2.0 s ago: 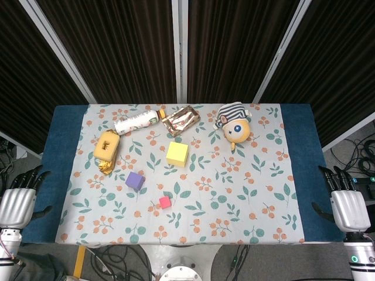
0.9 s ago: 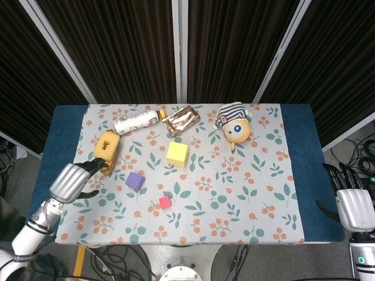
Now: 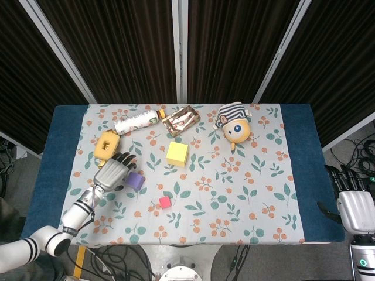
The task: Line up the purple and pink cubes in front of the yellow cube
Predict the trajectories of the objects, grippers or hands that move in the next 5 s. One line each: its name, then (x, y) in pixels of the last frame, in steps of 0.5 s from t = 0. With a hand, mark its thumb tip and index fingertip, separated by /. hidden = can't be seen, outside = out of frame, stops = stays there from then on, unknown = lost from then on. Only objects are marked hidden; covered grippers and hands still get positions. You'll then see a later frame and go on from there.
purple cube: (135, 181) (137, 181) (141, 181) (161, 181) (176, 182) (183, 180) hidden hidden hidden hidden hidden
left robot hand: (123, 187)/(136, 167) (131, 187)/(142, 172) (137, 188)/(148, 172) (156, 185)/(173, 173) (172, 186)/(189, 177) (179, 184)/(198, 174) (184, 182)/(209, 173) (190, 182)/(215, 173) (188, 183)/(213, 174) (182, 182)/(205, 174) (175, 182)/(197, 173)
right robot hand: (318, 202)/(325, 164) (318, 203)/(326, 166) (321, 204)/(328, 167) (324, 206)/(333, 169) (327, 207)/(337, 169) (329, 207)/(341, 170) stops

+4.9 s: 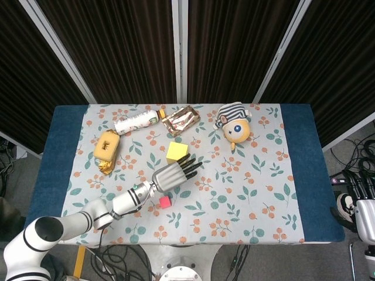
left robot hand: (175, 182)/(197, 173) (173, 182)/(196, 173) (173, 180)/(194, 170) (176, 177)/(196, 166) (179, 180)/(200, 170) (189, 180)/(212, 170) (193, 174)/(216, 162) (190, 172)/(214, 156) (185, 173)/(208, 153) (184, 173)/(208, 154) (186, 173)/(209, 157)
right robot hand: (330, 207)/(343, 170) (330, 208)/(343, 170) (331, 208)/(344, 171) (333, 209)/(345, 172) (333, 208)/(345, 172) (335, 210)/(347, 172) (337, 210)/(351, 173) (339, 211)/(353, 173) (340, 211)/(355, 174) stops

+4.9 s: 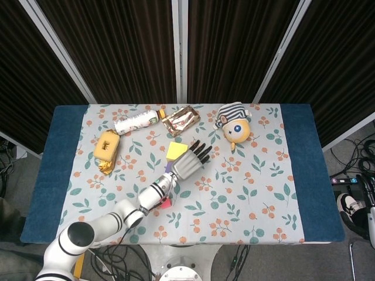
left robot hand: (186, 173)/(209, 157) (187, 174)/(210, 159) (188, 177)/(212, 165) (182, 176)/(205, 163) (182, 173)/(204, 157) (182, 177)/(204, 163) (171, 195)/(189, 185) (164, 206)/(179, 199) (163, 207)/(177, 201) (165, 204)/(176, 199) (170, 196)/(182, 192)
right robot hand: (340, 212)/(356, 175) (341, 212)/(357, 176) (340, 212)/(354, 175) (339, 212)/(353, 174) (340, 212)/(355, 174) (336, 211)/(350, 173) (333, 211)/(345, 173) (333, 211)/(345, 174) (334, 211)/(346, 174) (334, 212)/(347, 175) (336, 213)/(349, 176)

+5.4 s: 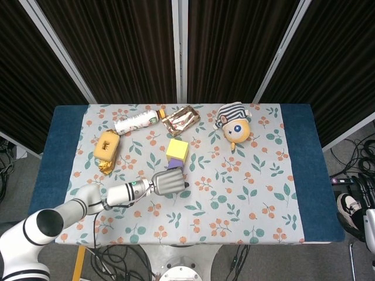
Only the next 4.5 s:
left robot hand: (176, 188)/(188, 185) (176, 184)/(188, 180) (175, 184)/(192, 180) (178, 184)/(204, 175) (182, 184)/(211, 172) (179, 185)/(206, 173) (177, 183)/(202, 172) (172, 181)/(196, 168) (139, 178)/(154, 152) (59, 173)/(51, 137)
right robot hand: (337, 214)/(351, 177) (339, 214)/(354, 177) (339, 214)/(353, 176) (338, 213)/(352, 176) (340, 214)/(355, 177) (340, 214)/(356, 177) (340, 214)/(356, 177) (340, 214)/(356, 177) (335, 212)/(347, 175) (322, 206)/(326, 170)

